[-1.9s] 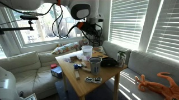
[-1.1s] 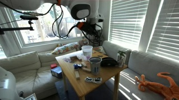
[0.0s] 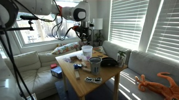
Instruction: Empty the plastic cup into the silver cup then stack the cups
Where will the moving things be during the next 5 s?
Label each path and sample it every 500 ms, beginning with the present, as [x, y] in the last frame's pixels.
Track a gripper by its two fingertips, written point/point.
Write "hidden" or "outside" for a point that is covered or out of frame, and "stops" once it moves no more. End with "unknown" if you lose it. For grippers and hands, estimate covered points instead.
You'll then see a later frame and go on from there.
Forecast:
translucent plastic cup: [87, 53] [87, 53] [87, 53] [88, 53] [87, 53] [89, 50] [89, 49] [90, 48] [92, 47] stops
small pink object: [88, 58] [88, 58] [88, 58] [88, 58] [88, 58] [88, 56] [89, 55] [89, 54] [91, 51] hidden hidden
gripper: [88, 45]/[83, 42] [88, 45]/[83, 42] [86, 47]/[80, 44] [84, 49]/[82, 48] [84, 49]/[83, 49] [86, 46]/[85, 46] [86, 44]/[85, 43] [86, 44]/[86, 43] [89, 44]/[88, 43] stops

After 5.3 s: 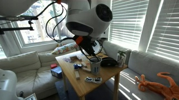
translucent plastic cup: [93, 47] [91, 47] hidden hidden hidden hidden hidden hidden hidden hidden [86, 36]
gripper: [87, 44]/[87, 44] [85, 42]/[85, 41] [83, 44]/[83, 43] [84, 45]/[84, 44] [84, 47]/[83, 46] [84, 48]/[83, 48] [84, 48]/[84, 48] [84, 47]/[84, 47] [84, 45]/[84, 44] [84, 34]/[83, 34] [82, 31]/[81, 31]

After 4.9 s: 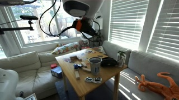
translucent plastic cup: [86, 34] [86, 39] [86, 41] [83, 46] [85, 50] [86, 52] [86, 52] stops
gripper: [82, 30]/[82, 30] [82, 37]/[81, 37] [82, 38]/[81, 37] [78, 42]/[78, 42] [81, 48]/[80, 48] [82, 49]/[82, 49] [86, 46]/[81, 46] [91, 41]/[82, 41] [93, 46]/[84, 45] [100, 59]/[91, 54] [102, 66]/[93, 60]

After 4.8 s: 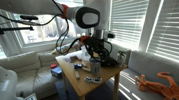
silver cup: [95, 66] [95, 66] [95, 65] [94, 58] [88, 42] [85, 36] [85, 40] [85, 44] [86, 47] [87, 50] [88, 53]
gripper: [102, 64]/[93, 58] [100, 67]/[95, 63] [98, 66]/[97, 65] [99, 58]/[99, 58] [94, 38]/[94, 38] [87, 34]/[87, 34] [89, 39]/[89, 39] [89, 42]/[89, 42] [91, 45]/[88, 44] [95, 41]/[88, 39] [96, 37]/[88, 35]

